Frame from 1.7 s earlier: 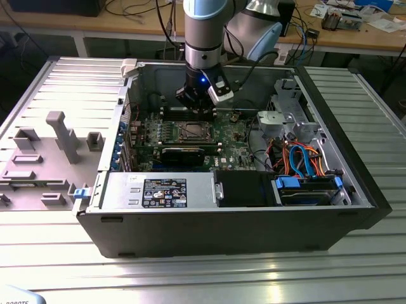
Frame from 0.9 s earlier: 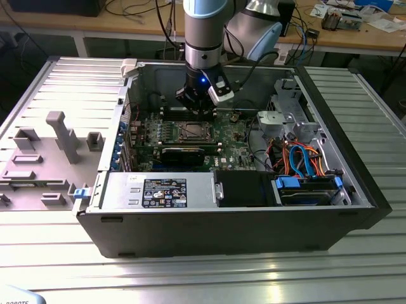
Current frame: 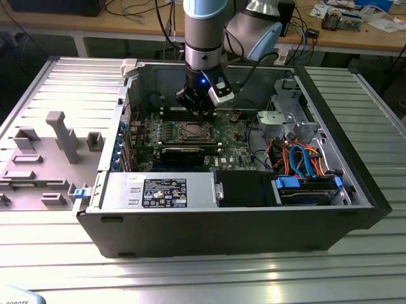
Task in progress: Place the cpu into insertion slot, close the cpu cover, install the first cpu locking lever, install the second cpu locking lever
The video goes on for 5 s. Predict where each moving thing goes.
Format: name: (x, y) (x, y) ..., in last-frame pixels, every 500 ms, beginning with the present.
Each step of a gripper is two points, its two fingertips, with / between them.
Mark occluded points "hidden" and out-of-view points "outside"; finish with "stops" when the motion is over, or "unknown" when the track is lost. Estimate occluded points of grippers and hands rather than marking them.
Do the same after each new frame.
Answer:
gripper: (200, 121)/(200, 121) (200, 121)/(200, 121) (200, 121)/(200, 121) (201, 118)/(201, 118) (201, 112)/(201, 112) (201, 113)/(201, 113) (201, 115)/(201, 115) stops

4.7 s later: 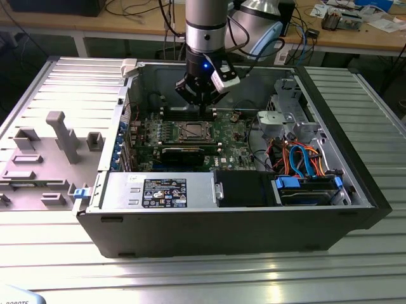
gripper: (202, 116)/(202, 116) (202, 117)/(202, 117) (202, 121)/(202, 121) (202, 121)/(202, 121) (202, 121)/(202, 121) (202, 121)/(202, 121) (202, 122)/(202, 122) (202, 125)/(202, 125) (201, 126)/(201, 126) (201, 131)/(201, 131) (195, 131)/(195, 131)

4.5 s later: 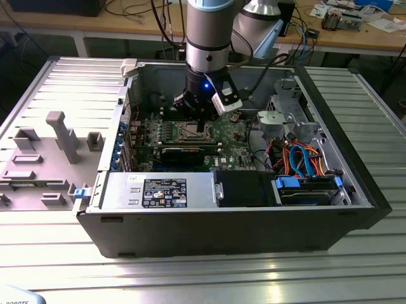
gripper: (201, 131)/(201, 131) (195, 131)/(195, 131) (191, 132)/(190, 132) (190, 133)/(189, 133) (187, 135)/(187, 135) (183, 138)/(183, 138) stops

